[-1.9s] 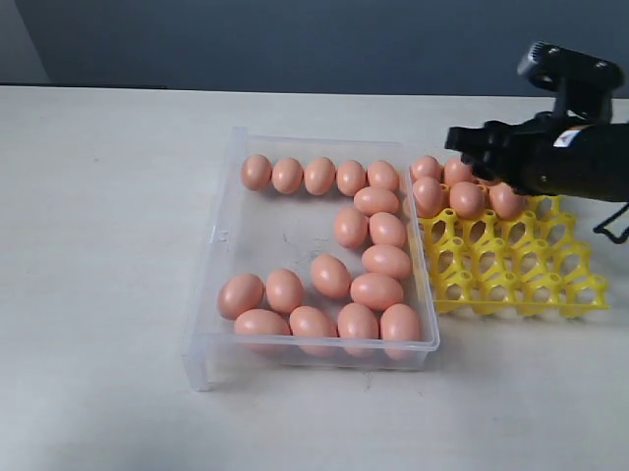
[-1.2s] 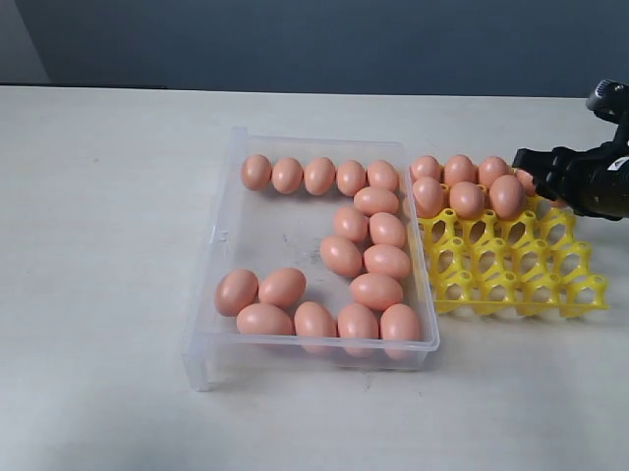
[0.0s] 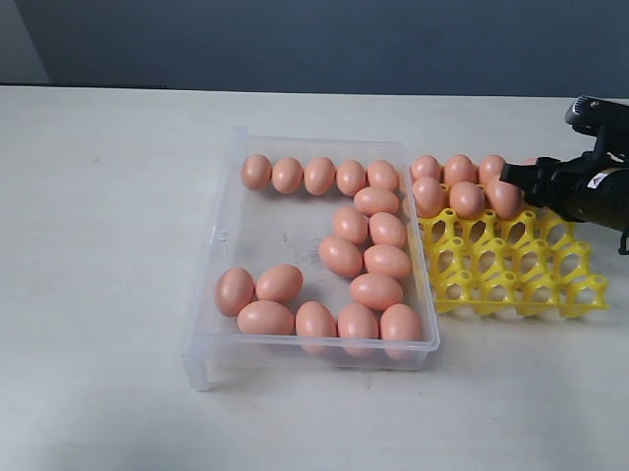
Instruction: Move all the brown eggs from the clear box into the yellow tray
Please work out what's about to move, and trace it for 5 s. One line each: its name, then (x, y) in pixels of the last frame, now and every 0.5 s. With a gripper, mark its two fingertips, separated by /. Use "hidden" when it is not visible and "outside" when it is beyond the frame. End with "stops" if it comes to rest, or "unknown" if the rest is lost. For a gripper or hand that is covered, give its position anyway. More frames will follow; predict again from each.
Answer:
robot's right gripper: (526, 181)/(565, 190) (520, 192)/(567, 203) (549, 118)/(599, 131) (482, 172)/(482, 172) (473, 214)/(473, 214) (465, 203)/(465, 203) (461, 199)/(461, 199) (460, 166)/(460, 166) (420, 140)/(421, 140) (308, 232)/(346, 212) (317, 274)/(347, 255)

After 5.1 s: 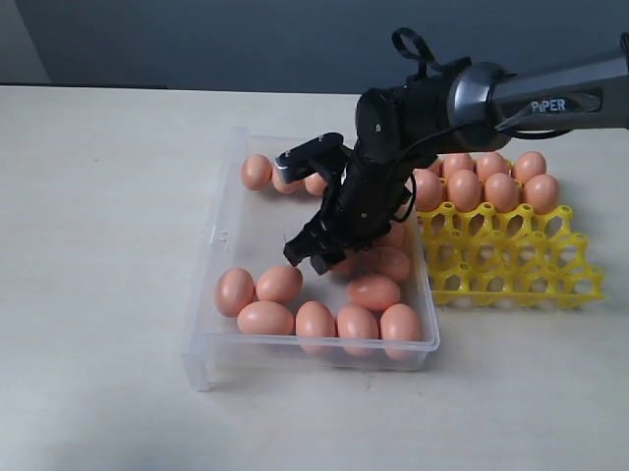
brown egg: (341, 256) hidden hidden hidden hidden (433, 220) stops
brown egg: (279, 284) (279, 284) (279, 284) (279, 284) (279, 284) (279, 284) (276, 284) (273, 284) (276, 283) (282, 286) (289, 274)
brown egg: (234, 291) (234, 291) (234, 291) (234, 291) (234, 291) (234, 291) (233, 293) (233, 295) (237, 294) (241, 293) (252, 289)
robot's right gripper: (316, 269)/(346, 251) (322, 151)/(362, 145) (413, 189)/(453, 191) (421, 204)/(461, 206) (413, 201)/(461, 201) (426, 147)/(428, 147) (318, 191)/(367, 178) (268, 274)/(308, 283) (260, 274)/(299, 283) (260, 272)/(296, 276) (265, 275)/(301, 276)

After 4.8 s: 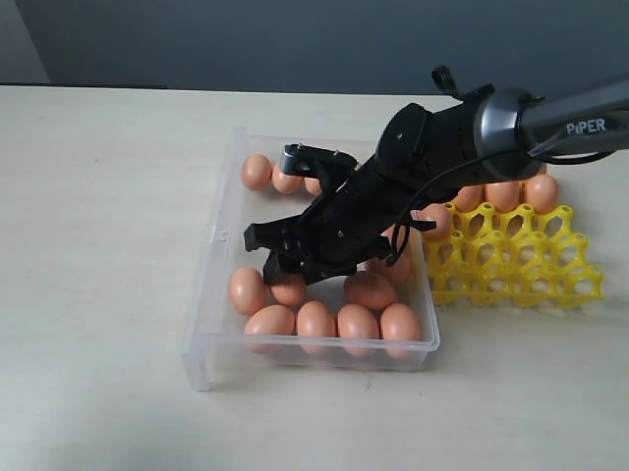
brown egg: (288, 286) (290, 257) hidden hidden hidden hidden hidden hidden (474, 221) stops
brown egg: (248, 290) (259, 287) (278, 289) (302, 281) (326, 273) (320, 264) (312, 258) (309, 253) (311, 254) (308, 254) (303, 251)
robot's right gripper: (264, 276)/(301, 277) (267, 248)/(304, 248) (361, 158)/(402, 163) (456, 176)/(500, 184) (466, 191)/(509, 196) (450, 187)/(492, 192) (463, 190)/(505, 196) (457, 191)/(503, 196) (452, 170)/(501, 174) (355, 174)/(371, 173) (312, 251)/(358, 247)

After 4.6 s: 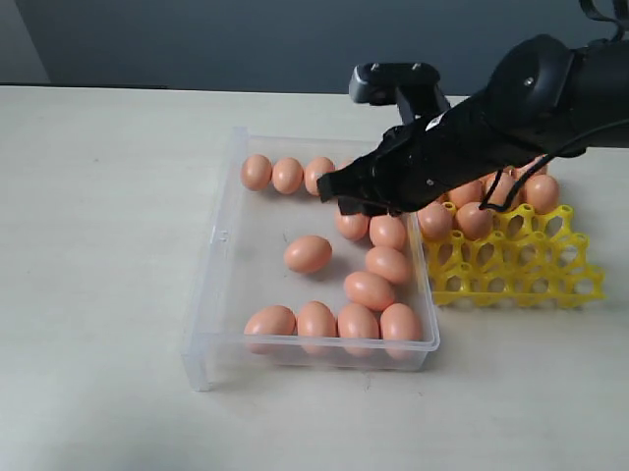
brown egg: (308, 254) (302, 250) (297, 245) hidden hidden hidden hidden hidden hidden hidden (513, 226)
clear plastic box: (314, 256) (308, 254) (302, 252) (298, 251) (295, 250) stops
robot's right gripper: (342, 198)/(362, 195) (306, 246)/(352, 247) (297, 235)/(341, 251) (269, 219)/(314, 223) (285, 241)/(306, 200) (294, 298)/(303, 252) (290, 293)/(301, 249) (284, 283)/(300, 240) (350, 217)/(372, 171) (484, 210)/(522, 171) (508, 215)/(547, 174)

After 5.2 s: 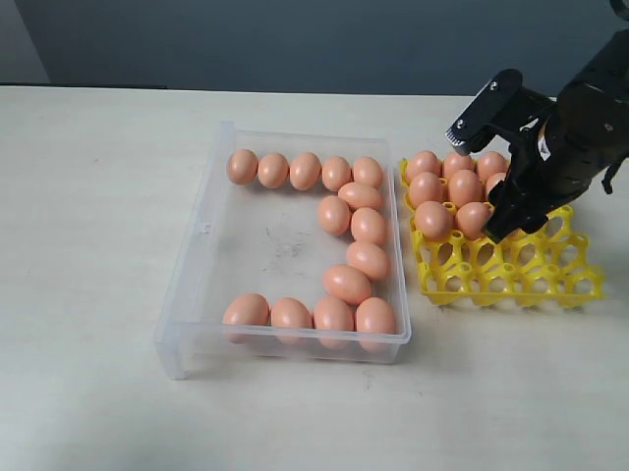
robot's right gripper: (507, 216)/(544, 175) (498, 226)/(534, 186) (499, 225)/(535, 185) (495, 228)/(530, 188) (498, 229)/(533, 190) (497, 231)/(536, 187) (519, 207)/(571, 167) (519, 200)/(576, 165) (537, 206)/(589, 173) (534, 196)/(588, 169) (532, 218)/(585, 192)

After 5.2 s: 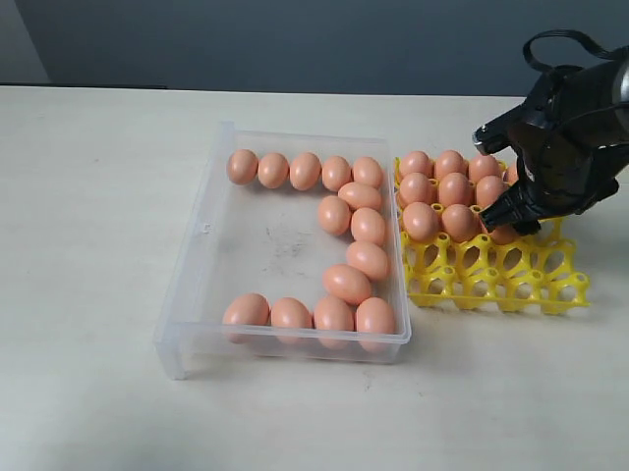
brown egg: hidden hidden (533, 198) (531, 206) (529, 213) (529, 213) (529, 213) (534, 216) stops
brown egg: (421, 222) (421, 222) (421, 222) (418, 231) (415, 239) (415, 239) (415, 239) (425, 250) (433, 259) stops
brown egg: (460, 223) (460, 223) (460, 223) (457, 231) (455, 239) (455, 239) (455, 239) (465, 248) (474, 255) stops
brown egg: (503, 225) (501, 224) (499, 224) (498, 232) (496, 240) (496, 240) (496, 240) (506, 246) (514, 251) stops
yellow egg tray: (489, 237) (489, 237) (489, 237) (488, 246) (487, 255) (487, 255) (487, 255) (496, 262) (503, 267) stops
robot's right gripper: (529, 228)/(581, 203) (499, 174)/(558, 160) (424, 200)/(474, 195) (378, 196)/(424, 197) (379, 219)/(425, 221) (391, 193)/(416, 192) (419, 218)/(419, 218) (401, 217)/(401, 217) (362, 161)/(372, 159) (253, 270)/(295, 253) (271, 312)/(307, 296)

